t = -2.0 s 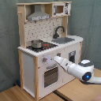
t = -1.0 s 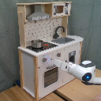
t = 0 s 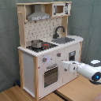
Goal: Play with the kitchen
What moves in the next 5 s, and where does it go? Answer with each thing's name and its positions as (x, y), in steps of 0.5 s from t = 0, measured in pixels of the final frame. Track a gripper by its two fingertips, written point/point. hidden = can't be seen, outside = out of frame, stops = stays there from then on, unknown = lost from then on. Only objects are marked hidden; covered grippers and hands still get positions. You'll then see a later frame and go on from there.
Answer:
gripper: (62, 61)/(69, 61) (65, 61)/(72, 60) (67, 59)/(74, 58) (67, 57)/(73, 55) (66, 57)/(72, 55) (64, 57)/(70, 54) (62, 56)/(68, 53) (61, 55)/(66, 53) (60, 55)/(65, 52) (57, 56)/(62, 53) (56, 55)/(61, 53)

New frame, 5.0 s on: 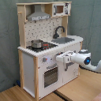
gripper: (56, 55)/(61, 53) (58, 54)/(58, 54) (58, 54)/(58, 54) (58, 54)/(58, 54) (58, 54)/(58, 54) (58, 54)/(58, 54) (58, 54)/(58, 54) (59, 54)/(59, 54) (59, 54)/(59, 54) (59, 54)/(59, 54) (58, 51)/(59, 58)

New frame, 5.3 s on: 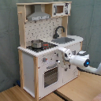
white toy oven door with window: (51, 77) (51, 77) (51, 77) (51, 77) (51, 77) (51, 77) (51, 77) (52, 78) (53, 79) (54, 80) (55, 80)
gripper: (55, 53)/(56, 60) (54, 55)/(56, 61) (55, 55)/(57, 62) (56, 58)/(57, 66) (56, 61)/(57, 69) (57, 61)/(58, 69) (56, 61)/(57, 68) (57, 65)/(57, 65) (59, 66)/(59, 66) (60, 67)/(60, 67) (61, 68)/(61, 68)

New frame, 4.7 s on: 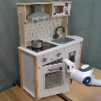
white toy oven door with window: (54, 80) (55, 80) (55, 81) (56, 82) (56, 83) stops
gripper: (60, 68)/(60, 68) (61, 68)/(61, 68) (61, 69)/(61, 69) (62, 70)/(62, 70) (62, 72)/(62, 72) (62, 72)/(62, 72) (62, 72)/(62, 72) (63, 67)/(62, 76) (61, 67)/(62, 75) (59, 64)/(61, 73) (58, 61)/(60, 69)

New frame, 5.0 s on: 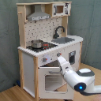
gripper: (58, 61)/(60, 69) (58, 57)/(61, 65) (58, 53)/(63, 60) (60, 50)/(65, 57) (61, 48)/(68, 54) (63, 47)/(71, 53) (65, 46)/(73, 51) (66, 47)/(75, 51) (67, 50)/(76, 53) (67, 54)/(77, 56) (68, 57)/(77, 58)

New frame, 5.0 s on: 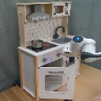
white toy oven door with window: (56, 83) (56, 83) (56, 83) (56, 83) (56, 83) (56, 83) (56, 83) (56, 83) (56, 83) (56, 87) (56, 89)
gripper: (68, 57)/(77, 58) (67, 59)/(76, 60) (67, 61)/(76, 62) (65, 63)/(74, 64) (63, 65)/(71, 65) (65, 65)/(68, 66) (66, 66)/(66, 66) (65, 69)/(65, 69) (66, 73)/(66, 73) (66, 77)/(66, 77) (66, 79)/(66, 79)

